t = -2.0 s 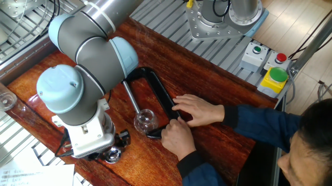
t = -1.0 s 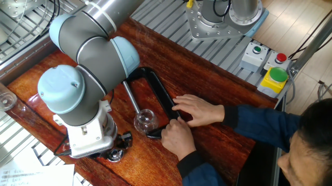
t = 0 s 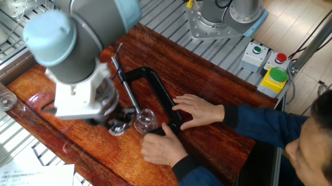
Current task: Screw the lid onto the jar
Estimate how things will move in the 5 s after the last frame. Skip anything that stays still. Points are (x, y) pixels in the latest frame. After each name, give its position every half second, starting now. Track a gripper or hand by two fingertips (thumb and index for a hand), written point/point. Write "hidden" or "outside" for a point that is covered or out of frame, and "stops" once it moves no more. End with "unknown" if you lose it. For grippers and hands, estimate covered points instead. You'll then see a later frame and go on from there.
shiny metal lid: (117, 128) (132, 123) (126, 126) (118, 125) (126, 121) (135, 117) (141, 114) (144, 112) (145, 113) stops
human hand on the left: (163, 123)/(145, 136) (160, 120)/(136, 132) (160, 119)/(133, 130) (160, 119)/(132, 128) stops
gripper: (120, 130)/(120, 130) (136, 121)/(136, 121) (132, 125)/(131, 124) (122, 124)/(122, 124) (123, 124)/(122, 124) (140, 119)/(140, 119) (144, 116)/(144, 116) (146, 114)/(146, 113) (147, 115)/(147, 115) (145, 117)/(145, 117) (144, 117)/(144, 117)

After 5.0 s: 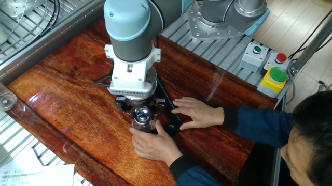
gripper: (144, 116)/(144, 116) (145, 115)/(145, 115) (145, 115)/(145, 115) (145, 115)/(144, 115) (145, 114)/(144, 114) (144, 115)/(144, 115) (145, 117)/(145, 117) (144, 117)/(144, 117) (151, 117)/(136, 118) (154, 117)/(133, 119) (154, 117)/(133, 120)

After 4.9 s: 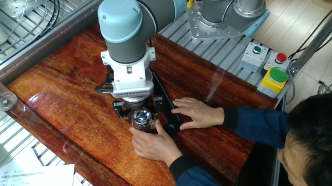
gripper: (154, 117)/(133, 120) (154, 116)/(133, 119) (156, 115)/(135, 117) (155, 116)/(134, 118) (156, 114)/(136, 120) (154, 114)/(135, 122) stops

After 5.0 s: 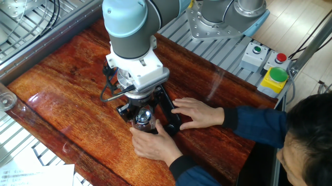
gripper: (153, 112)/(138, 121) (154, 112)/(139, 120) (154, 112)/(139, 120) (153, 113)/(139, 119) (153, 114)/(138, 118) (153, 115)/(138, 118) (151, 117)/(136, 117) (150, 118)/(135, 117) (148, 120)/(133, 117) (149, 121)/(128, 116) (153, 125)/(127, 118)

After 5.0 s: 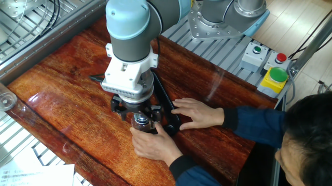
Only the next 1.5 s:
human hand on the left: (156, 122)/(130, 128) (158, 123)/(130, 128) (164, 120)/(142, 131) (168, 118)/(149, 133)
gripper: (153, 125)/(127, 118) (156, 124)/(133, 119) (142, 111)/(142, 111) (138, 100)/(138, 100)

